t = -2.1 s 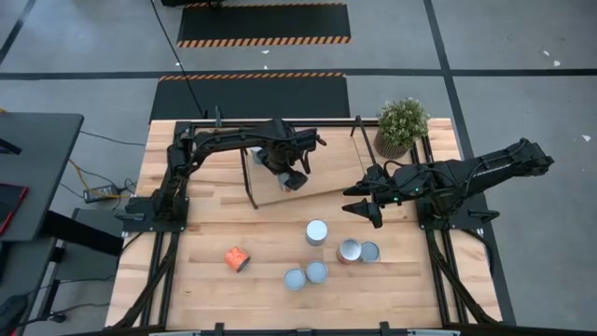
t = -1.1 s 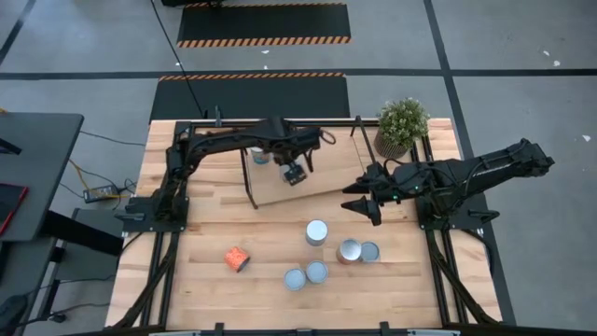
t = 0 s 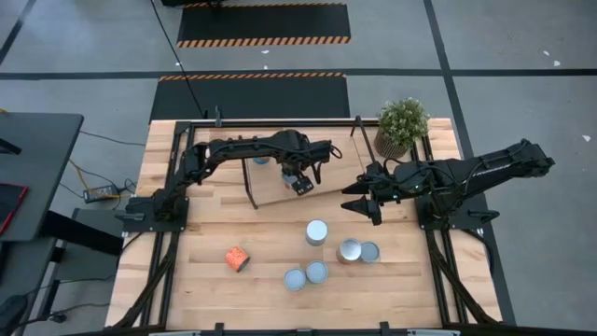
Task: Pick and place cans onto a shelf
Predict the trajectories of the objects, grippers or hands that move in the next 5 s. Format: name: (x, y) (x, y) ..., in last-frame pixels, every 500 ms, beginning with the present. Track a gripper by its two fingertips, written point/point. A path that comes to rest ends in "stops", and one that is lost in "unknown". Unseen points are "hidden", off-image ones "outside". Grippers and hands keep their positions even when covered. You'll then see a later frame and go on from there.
small can with pinkish label: (290, 177) (292, 177) (285, 180) (279, 182) (274, 183) (270, 185) (266, 186) stops
robot's left gripper: (288, 166)/(298, 183) (305, 162)/(316, 179) (294, 177)/(306, 190) (290, 180)/(300, 194) (285, 177)/(295, 191) (277, 179)/(286, 194) (286, 182)/(293, 198) (270, 232)/(272, 253) (239, 256)/(240, 277) (216, 242)/(213, 260) (225, 242)/(218, 261)
robot's right gripper: (341, 205)/(342, 192) (341, 205)/(342, 192) (341, 205)/(342, 192) (341, 205)/(342, 192) (341, 207)/(342, 194) (341, 207)/(342, 194) (343, 206)/(344, 193) (359, 186)/(359, 173) stops

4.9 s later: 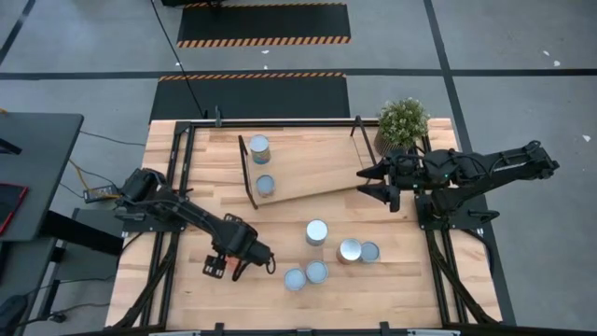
small orange can: (237, 259) (237, 259) hidden hidden (286, 225) (294, 210) (307, 186) (315, 172) hidden hidden hidden
robot's left gripper: (222, 240)/(214, 259) (235, 244)/(226, 263) (241, 252)/(230, 269) (243, 252)/(235, 268) (263, 233)/(263, 250) (302, 192)/(310, 207) (310, 164)/(321, 176) (306, 166)/(320, 180) (306, 168)/(320, 184) (285, 157)/(300, 174) (288, 152)/(306, 166)

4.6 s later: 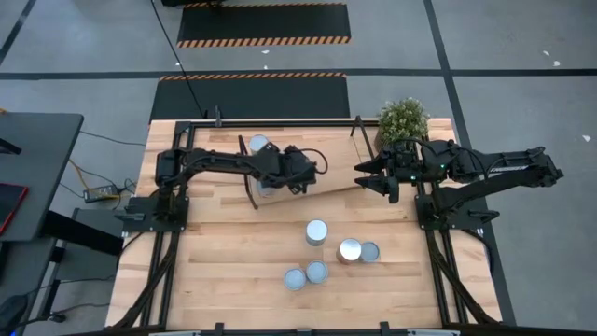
small orange can: hidden hidden hidden (303, 165) (302, 165) (301, 165) (300, 164) (292, 169) (287, 175) (292, 181) (294, 183)
robot's left gripper: (278, 154)/(293, 170) (289, 146)/(307, 160) (293, 140)/(311, 152) (293, 141)/(311, 153) (305, 153)/(317, 170) (297, 156)/(305, 176) (297, 133)/(311, 150) (285, 137)/(297, 156) (276, 142)/(285, 161) (280, 147)/(289, 168) (311, 159)/(318, 179)

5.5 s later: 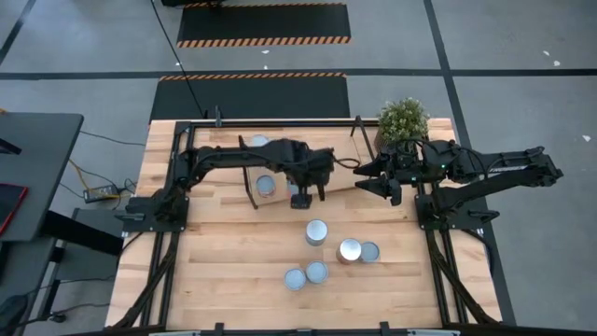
robot's left gripper: (309, 176)/(308, 198) (293, 163)/(290, 185) (281, 147)/(283, 168) (288, 132)/(298, 149) (292, 148)/(302, 164) (295, 161)/(301, 179) (293, 145)/(301, 163) (284, 149)/(293, 167) (291, 155)/(299, 173) (311, 175)/(312, 191) (303, 196)/(303, 205)
robot's right gripper: (355, 182)/(353, 170) (354, 180)/(353, 168) (354, 180)/(353, 168) (354, 180)/(353, 168) (355, 181)/(353, 169) (354, 181)/(353, 169) (354, 181)/(353, 169) (355, 180)/(353, 168) (355, 181)/(353, 168) (357, 191)/(354, 177) (361, 194)/(358, 177)

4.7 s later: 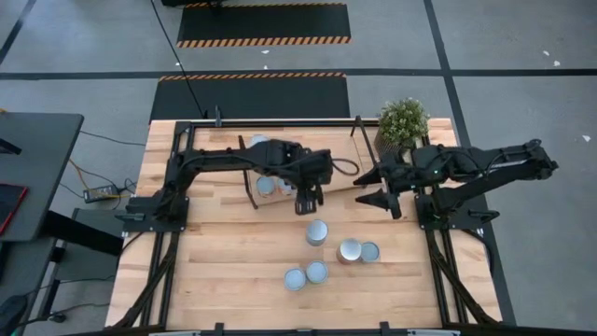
small can with red and white label: (295, 279) (295, 279) (295, 279) (295, 279) hidden hidden hidden hidden hidden (290, 170) (292, 156)
robot's left gripper: (313, 183)/(315, 196) (290, 196)/(291, 204) (278, 214)/(280, 222) (268, 224)/(270, 230) (266, 227)/(267, 231) (254, 242)/(254, 246) (247, 236)/(246, 240) (246, 239)/(245, 243) (246, 239)/(245, 243) (250, 223)/(249, 228) (250, 171)/(252, 175)
robot's right gripper: (356, 199)/(354, 183) (362, 197)/(358, 180) (338, 229)/(333, 210) (305, 263)/(301, 242) (296, 298)/(289, 271) (295, 303)/(286, 276) (290, 295)/(282, 267) (294, 293)/(287, 266) (291, 284)/(286, 263) (282, 211)/(287, 191) (288, 151)/(297, 136)

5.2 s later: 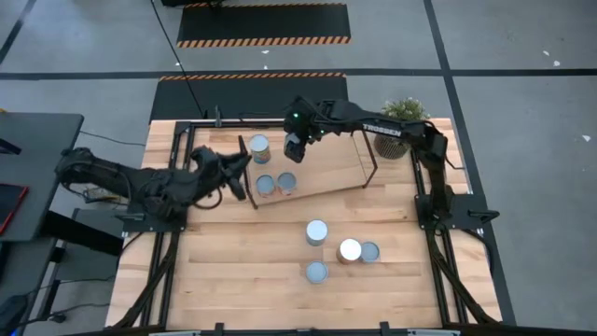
small can with red and white label: (293, 147) (288, 156) stops
robot's left gripper: (248, 153)/(252, 156) (252, 142)/(256, 145) (253, 143)/(256, 146) (257, 149)/(260, 152) (238, 148)/(241, 152) (229, 180)/(232, 184) (225, 181)/(227, 184) (226, 179)/(229, 182) (227, 178)/(229, 182) (230, 175)/(233, 178) (230, 173)/(233, 176)
robot's right gripper: (287, 150)/(295, 135) (283, 161)/(286, 146) (281, 163)/(283, 143) (277, 157)/(281, 138) (266, 148)/(270, 128) (278, 159)/(281, 139) (292, 197)/(290, 175) (288, 198)/(289, 179) (289, 179)/(290, 161) (286, 169)/(286, 149) (286, 158)/(285, 139)

